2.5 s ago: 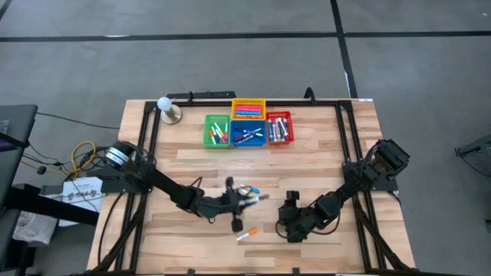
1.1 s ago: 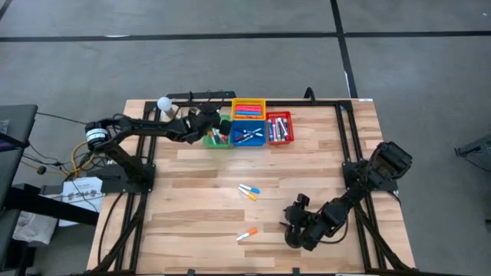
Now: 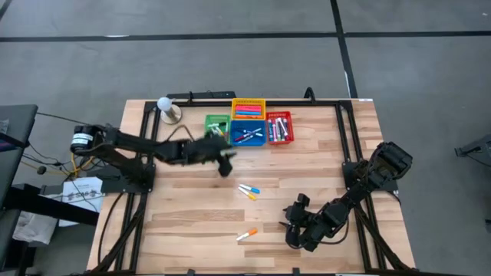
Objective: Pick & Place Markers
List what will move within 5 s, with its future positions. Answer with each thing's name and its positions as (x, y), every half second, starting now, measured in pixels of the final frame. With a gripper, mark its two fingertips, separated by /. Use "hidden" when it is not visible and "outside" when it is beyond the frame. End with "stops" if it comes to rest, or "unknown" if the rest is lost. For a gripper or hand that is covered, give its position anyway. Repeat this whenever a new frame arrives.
white marker with orange cap: (247, 234) (247, 234) (247, 234) (247, 234) (247, 234) (247, 233) (244, 226) (238, 204) (226, 168) (224, 157) (222, 146)
robot's left gripper: (233, 145)/(236, 151) (238, 195)/(238, 202) (241, 204)/(242, 210) (246, 207)/(246, 213) (247, 227)/(245, 233) (251, 228)/(250, 234) (248, 219)/(248, 225) (248, 217)/(248, 219) (234, 162)/(236, 164) (215, 121)/(217, 122) (214, 119)/(218, 121)

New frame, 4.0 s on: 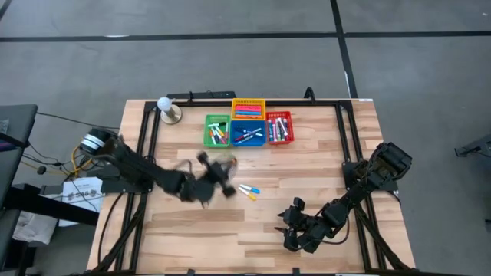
white marker with orange cap: (226, 168) (224, 157) (222, 146) (219, 135) stops
robot's left gripper: (234, 162)/(236, 164) (215, 121)/(217, 122) (214, 119)/(218, 121) (221, 127)/(227, 133) (242, 158)/(243, 165) (250, 186)/(249, 194) (252, 196)/(250, 203) (249, 193)/(248, 200) (247, 193)/(245, 200) (244, 197)/(243, 200) (244, 199)/(243, 201)

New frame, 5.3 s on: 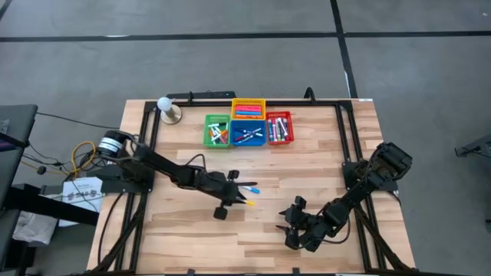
white marker with yellow cap: (243, 202) (239, 163) (216, 135) (210, 128) (212, 128) (219, 133) stops
robot's left gripper: (246, 201)/(245, 203) (241, 165)/(241, 167) (216, 133)/(217, 135) (208, 125)/(210, 126) (214, 125)/(215, 126) (215, 124)/(221, 128) (235, 158)/(237, 164) (246, 172)/(246, 178) (251, 178)/(250, 184) stops
robot's right gripper: (277, 226)/(279, 214) (277, 226)/(279, 214) (277, 226)/(279, 214) (276, 225)/(279, 213) (276, 224)/(279, 212) (276, 224)/(279, 212) (278, 230)/(280, 218) (274, 232)/(276, 220) (276, 236)/(277, 224) (275, 229)/(275, 216) (277, 213)/(278, 201)

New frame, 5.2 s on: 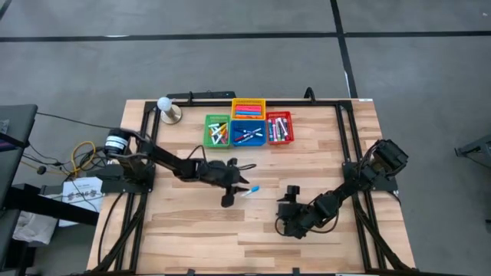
white marker with blue cap: (250, 191) (250, 191) (250, 191) (247, 188) (245, 179) (237, 163) (215, 124) (219, 122) (222, 133) stops
robot's left gripper: (249, 184)/(249, 190) (252, 187)/(253, 192) (249, 187)/(251, 192) (247, 185)/(249, 190) (246, 183)/(246, 184) (241, 163)/(241, 164) (217, 120)/(218, 120) (219, 119)/(221, 120) (225, 125)/(229, 130) (207, 146)/(208, 153) (196, 156)/(196, 164)
robot's right gripper: (277, 212)/(278, 201) (272, 212)/(273, 201) (271, 213)/(272, 201) (271, 213)/(272, 201) (271, 213)/(272, 201) (271, 213)/(272, 201) (271, 213)/(272, 201) (271, 212)/(272, 201) (272, 212)/(272, 200) (272, 216)/(272, 204) (314, 197)/(310, 185)

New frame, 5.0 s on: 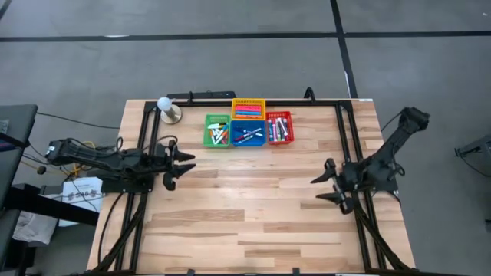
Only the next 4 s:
robot's left gripper: (196, 156)/(196, 164) (197, 159)/(196, 166) (197, 159)/(197, 166) (193, 150)/(194, 156) (192, 143)/(193, 150) stops
robot's right gripper: (314, 197)/(310, 185) (322, 195)/(316, 183) (319, 191)/(314, 179) (314, 181)/(312, 170) stops

